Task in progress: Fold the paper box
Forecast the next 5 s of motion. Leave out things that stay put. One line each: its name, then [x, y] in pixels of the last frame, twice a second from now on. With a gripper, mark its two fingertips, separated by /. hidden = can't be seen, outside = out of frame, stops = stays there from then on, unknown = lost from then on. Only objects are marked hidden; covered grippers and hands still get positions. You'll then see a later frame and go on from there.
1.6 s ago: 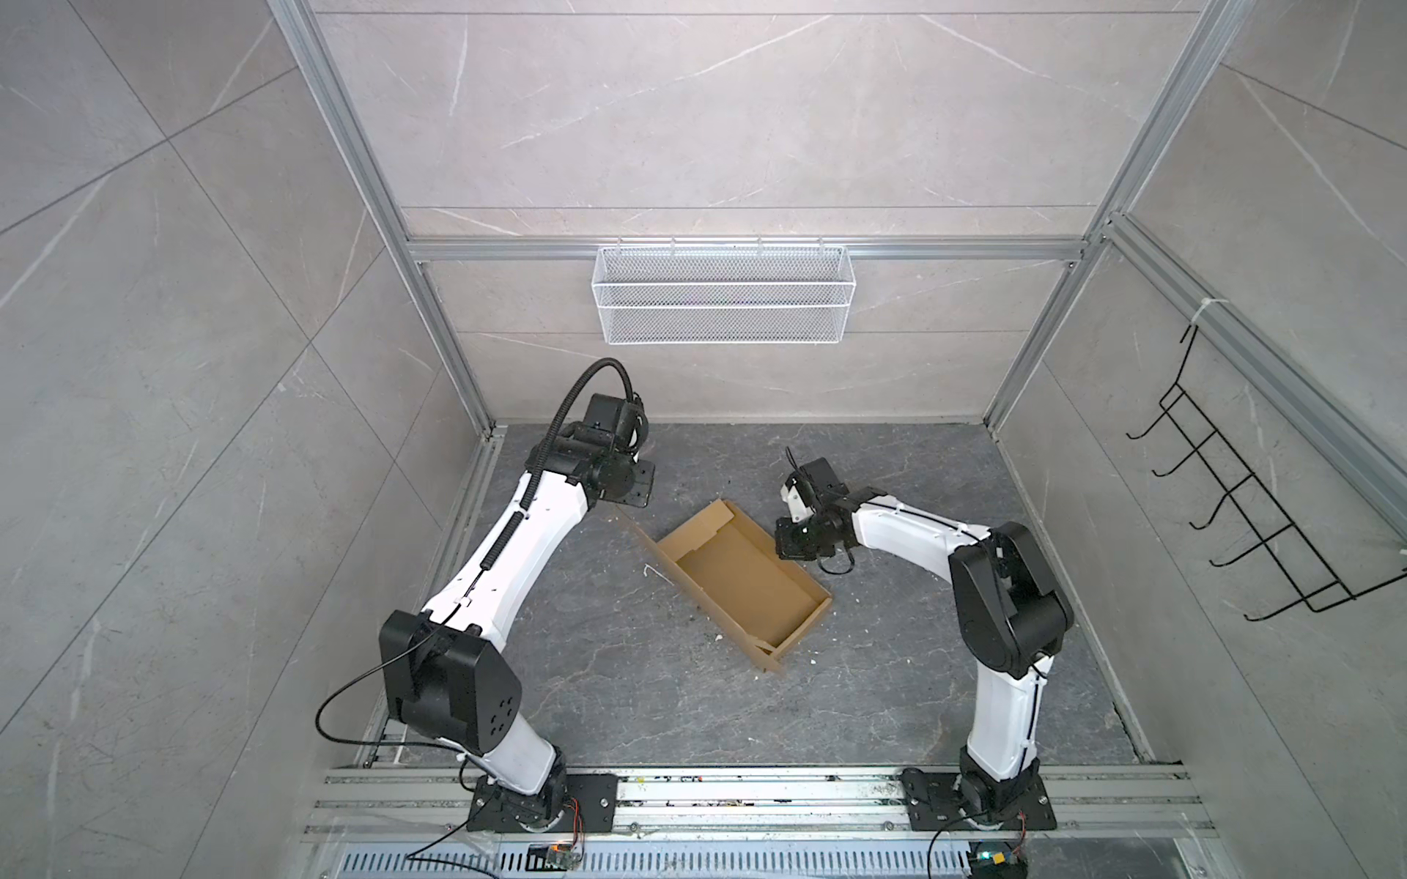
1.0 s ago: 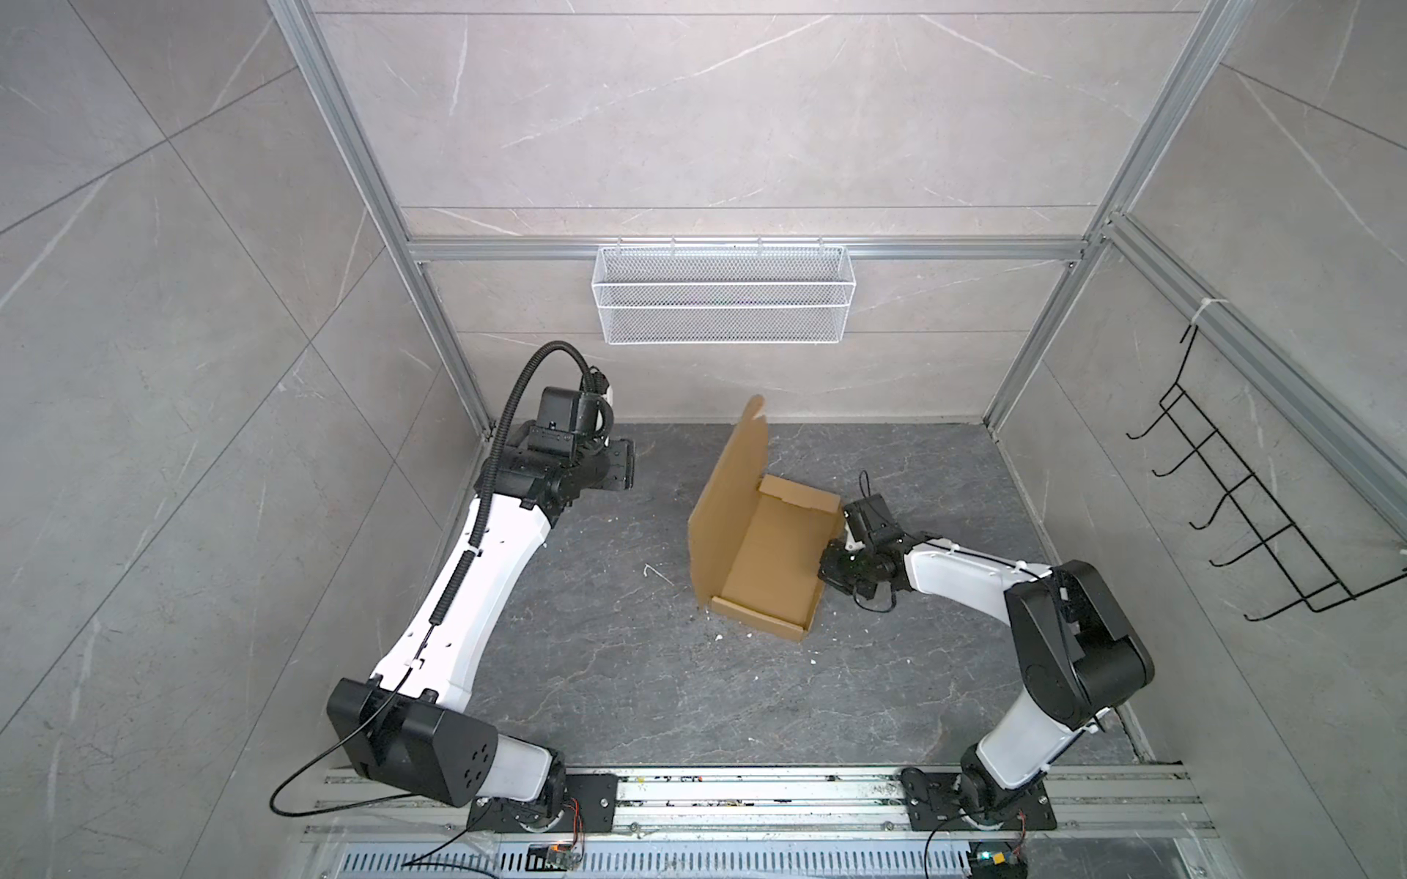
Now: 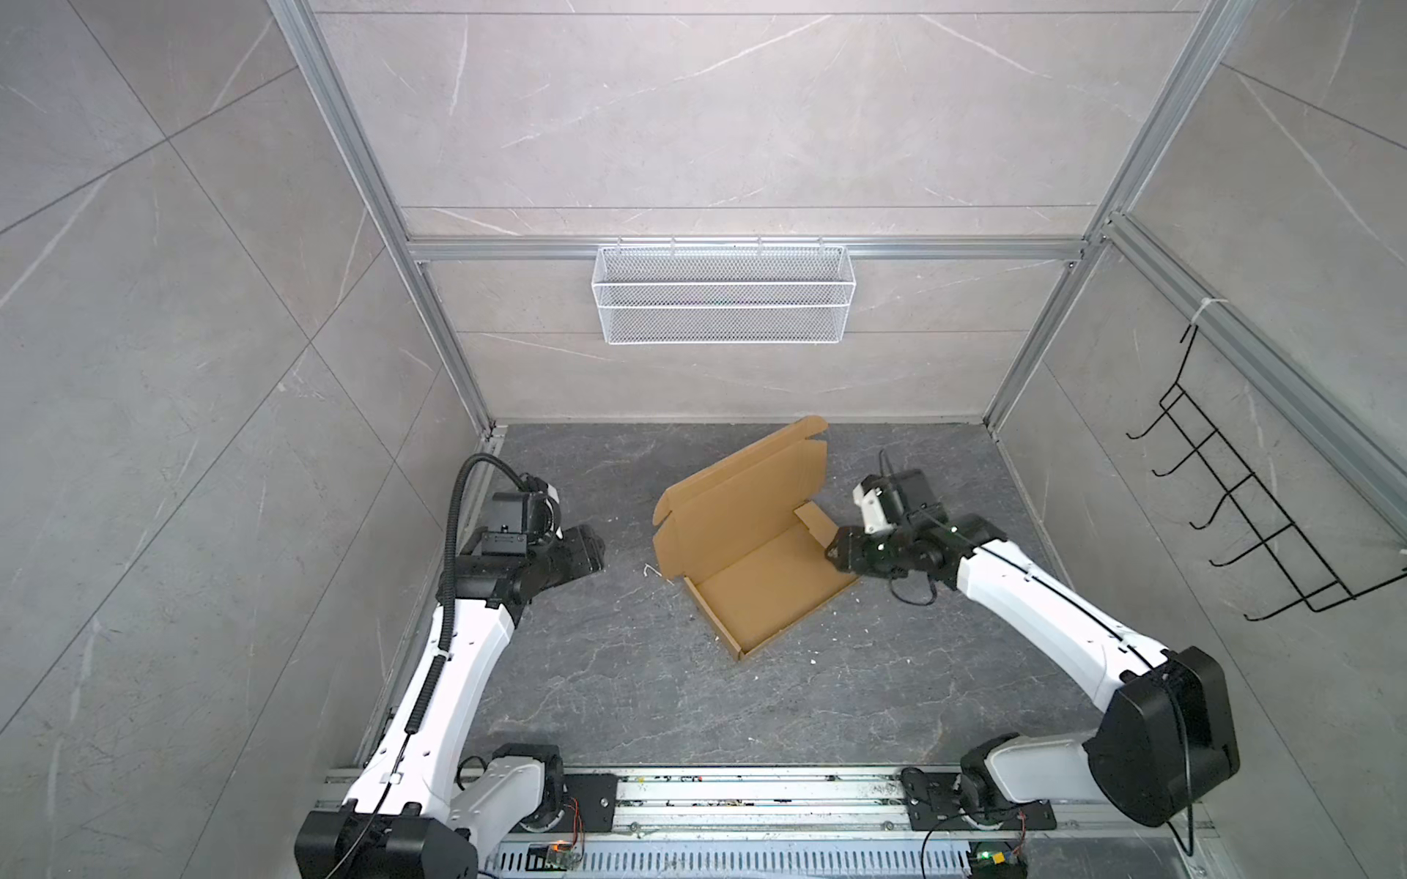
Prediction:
brown cardboard box: [754, 536] [754, 536] [754, 536] [759, 534] [765, 529] [769, 523] [772, 523] [774, 525] [782, 527] stops
left gripper: [602, 560]/[598, 545] [646, 602]/[642, 586] [684, 628]/[680, 612] [692, 622]/[688, 607] [693, 612]/[690, 596] [693, 598]/[690, 582] [693, 589]/[693, 574] [693, 589]/[693, 574] [700, 583]/[700, 568] stops
right gripper: [829, 558]/[831, 545] [826, 536]/[830, 526] [824, 526]/[829, 517] [829, 551]/[831, 540] [830, 572]/[830, 559] [822, 578]/[822, 567] [818, 580]/[818, 569] [816, 582]/[816, 571] [824, 579]/[824, 568] stops

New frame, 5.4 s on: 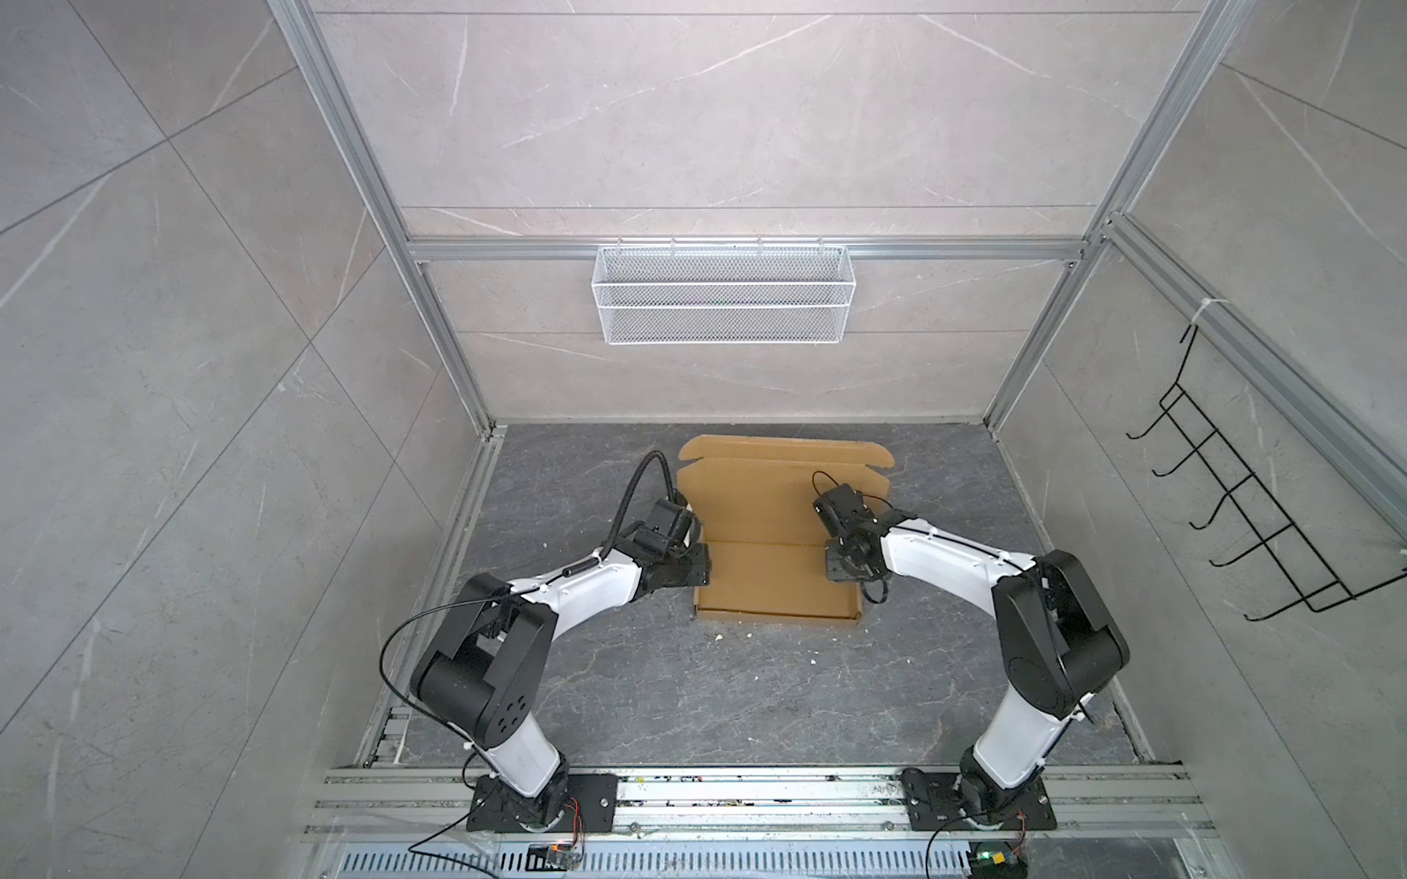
brown cardboard box: [783, 525] [778, 523] [778, 523] [778, 523] [778, 523] [776, 524] [771, 529] [765, 536] [762, 538] [757, 537] [750, 534]
left gripper: [710, 578]/[710, 565] [684, 574]/[684, 558] [679, 543]/[682, 530] [674, 512]/[681, 502] [676, 488]/[683, 473] [695, 488]/[697, 455] [698, 490]/[695, 458] [691, 495]/[686, 466] [685, 497]/[683, 468] [679, 496]/[679, 472] [673, 494]/[673, 483]
right gripper: [829, 576]/[829, 565] [831, 574]/[831, 558] [841, 543]/[845, 527] [851, 512]/[859, 495] [859, 488]/[869, 469] [856, 491]/[862, 467] [852, 495]/[858, 471] [850, 500]/[854, 476] [849, 502]/[852, 478] [845, 505]/[848, 485] [835, 510]/[842, 499]

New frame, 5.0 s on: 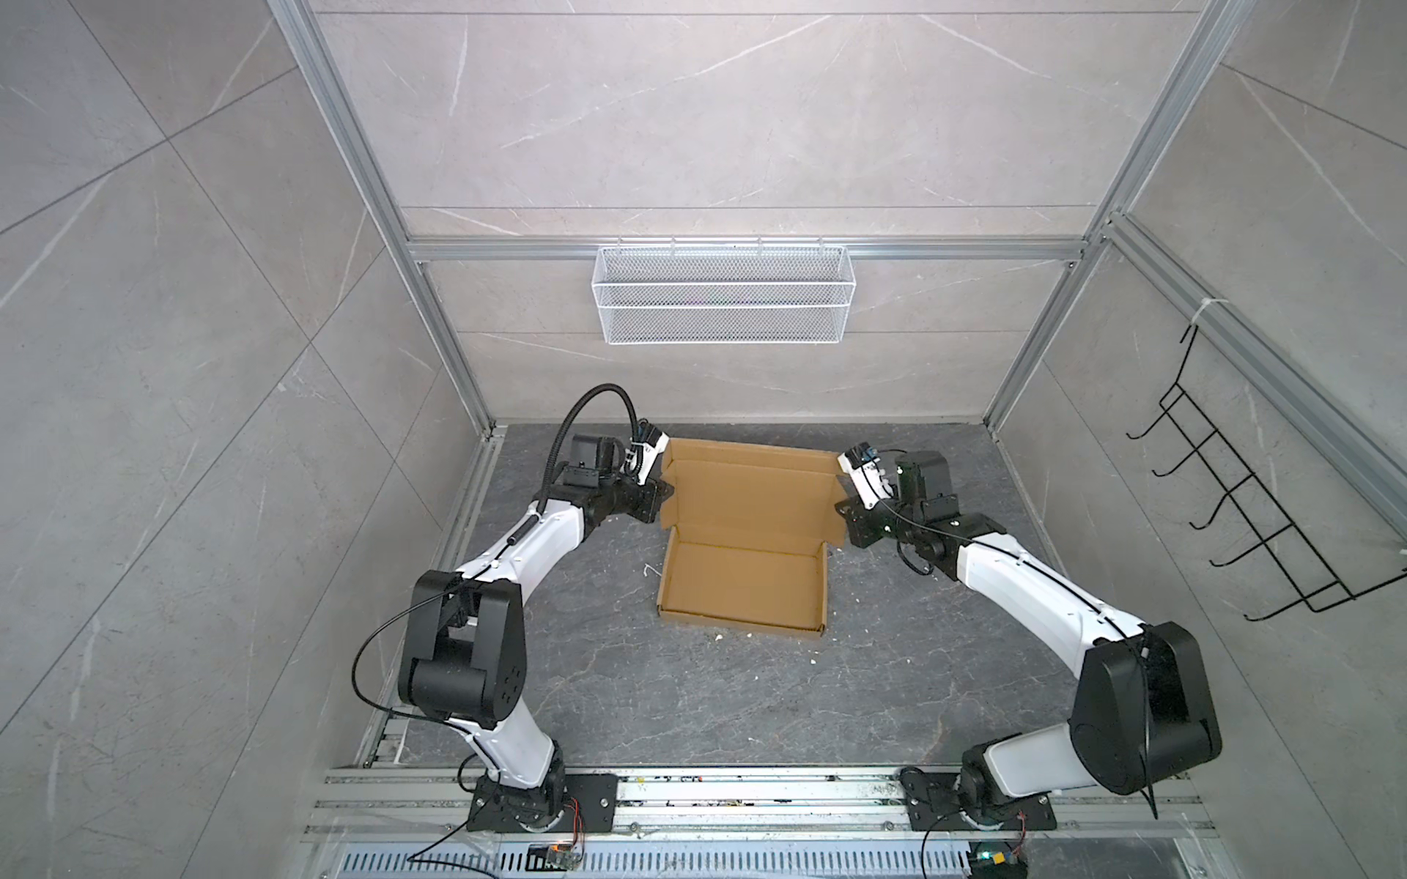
left gripper: [673, 494]/[673, 483] [677, 483]/[677, 472] [676, 481]/[674, 470] [679, 491]/[672, 479] [680, 499]/[671, 488] [682, 508]/[671, 498] [682, 515]/[671, 506] [682, 521]/[671, 512] [683, 530]/[672, 522] [685, 537]/[674, 530] [686, 544]/[675, 537]
right gripper: [835, 510]/[842, 499] [840, 497]/[844, 486] [828, 509]/[835, 498] [820, 525]/[830, 514] [812, 532]/[824, 524] [808, 535]/[821, 526] [807, 539]/[820, 530] [806, 545]/[819, 536] [805, 555]/[818, 546] [805, 563]/[818, 554] [806, 569]/[819, 560]

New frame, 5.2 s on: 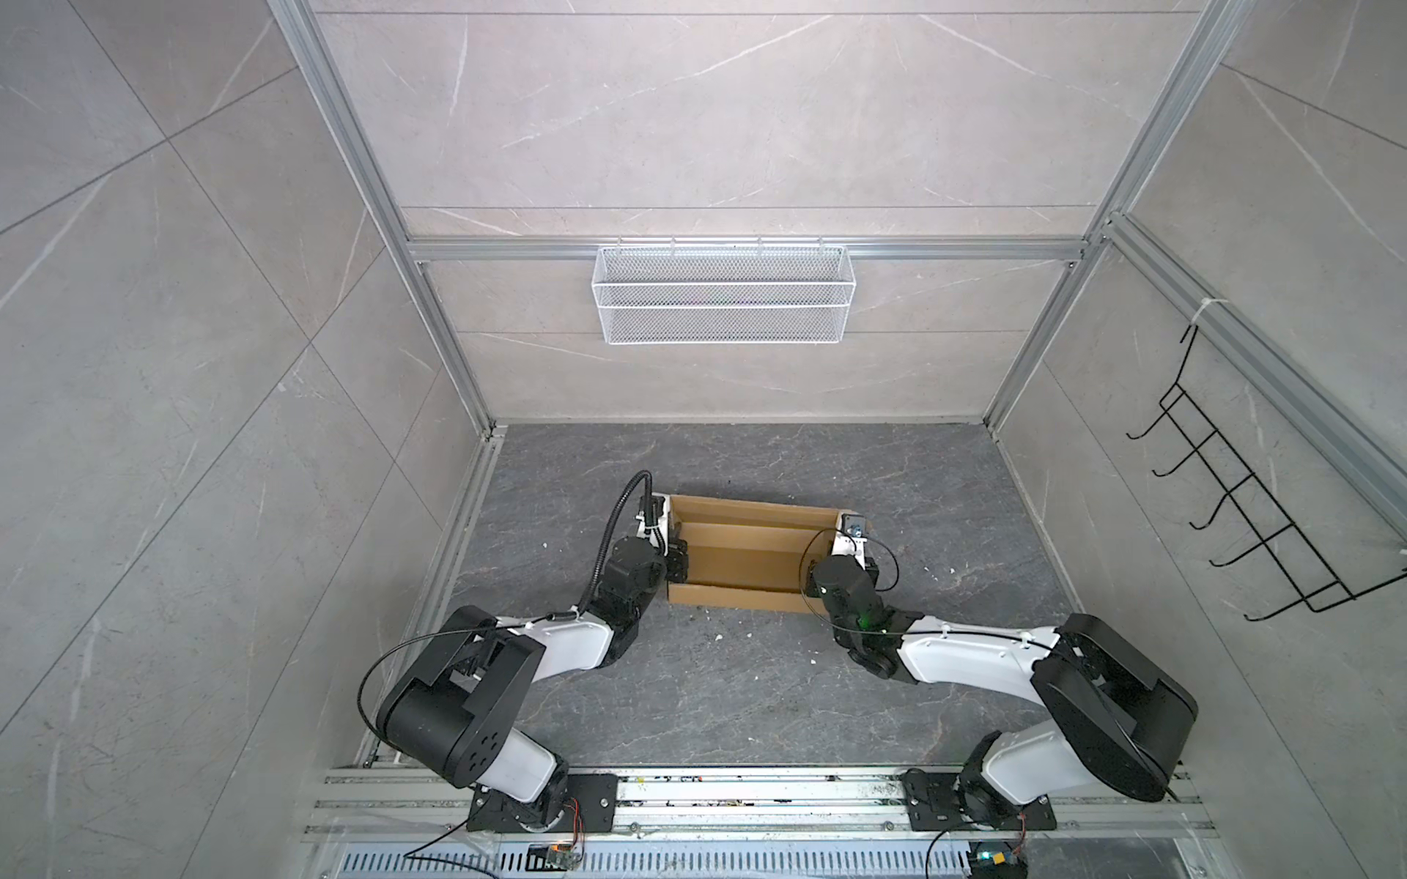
brown cardboard box: [756, 554] [756, 556] [761, 562] [765, 566] [770, 569] [776, 570] [782, 572] [787, 573] [788, 571] [790, 567] [776, 550]
left gripper: [686, 547]/[675, 541] [686, 552]/[675, 545] [692, 558]/[681, 551] [695, 561]/[684, 555] [697, 564]/[686, 558] [700, 569]/[690, 562] [705, 574]/[695, 567] [709, 578]/[700, 571] [713, 578]/[704, 571] [714, 578]/[705, 571] [709, 596]/[700, 588]
right gripper: [807, 571]/[820, 563] [807, 576]/[820, 567] [802, 587]/[815, 578] [802, 592]/[815, 584] [808, 588]/[821, 581] [828, 585]/[834, 573] [854, 582]/[850, 563] [871, 570]/[861, 547] [864, 527]/[857, 512] [852, 526]/[846, 513] [847, 531]/[841, 518]

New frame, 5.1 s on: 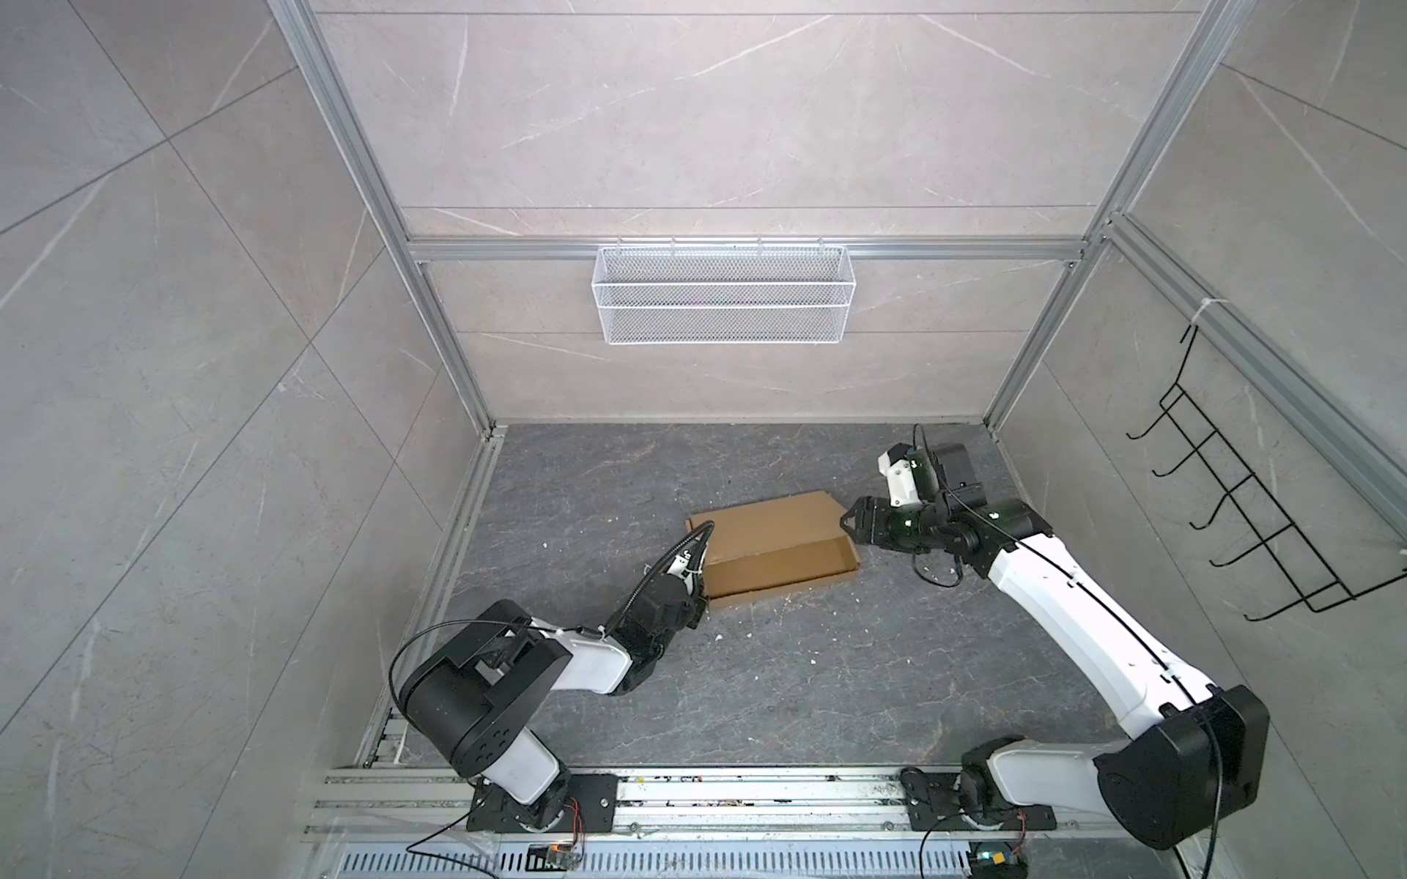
left gripper: [708, 600]/[699, 591] [695, 607]/[688, 596] [675, 607]/[668, 596] [653, 549]/[648, 534] [697, 534]/[695, 519] [703, 536]/[701, 523] [705, 539]/[701, 526] [704, 546]/[701, 534] [701, 556]/[699, 545] [696, 554]/[694, 544] [690, 552]/[688, 543]
right gripper: [846, 532]/[840, 519] [840, 536]/[833, 525] [842, 516]/[835, 505] [824, 490]/[829, 479] [827, 508]/[831, 497] [820, 532]/[827, 523] [822, 540]/[828, 531] [825, 547]/[831, 539] [831, 556]/[835, 547] stops

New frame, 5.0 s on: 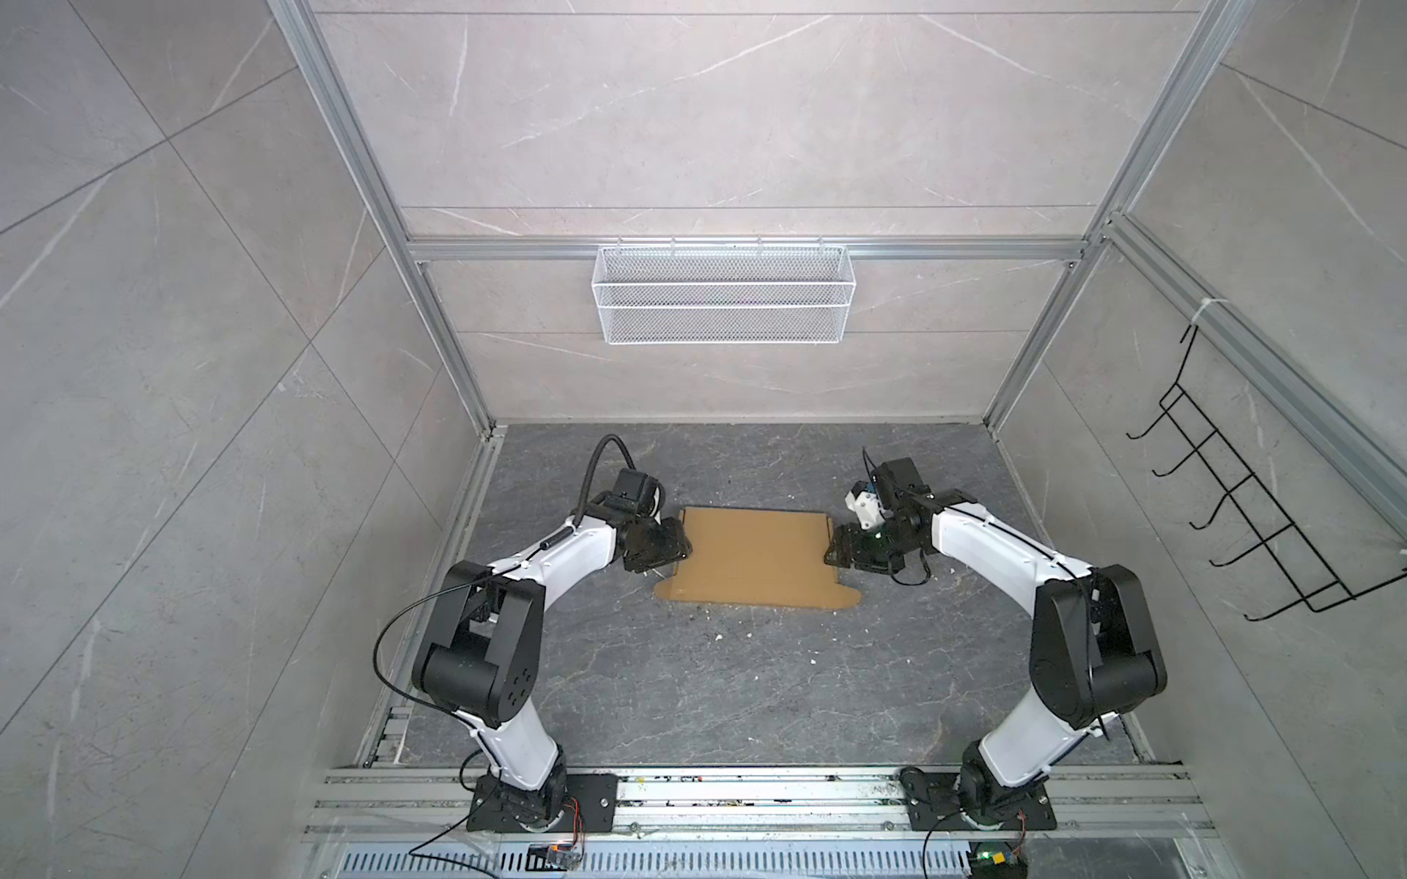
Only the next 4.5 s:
right gripper: [824, 560]/[829, 552] [824, 570]/[829, 561] [823, 571]/[827, 563] [795, 604]/[801, 596] [763, 617]/[772, 609] [765, 604]/[772, 596] [767, 598]/[774, 589] [761, 585]/[769, 576] [772, 613]/[778, 604] [765, 580]/[769, 569]

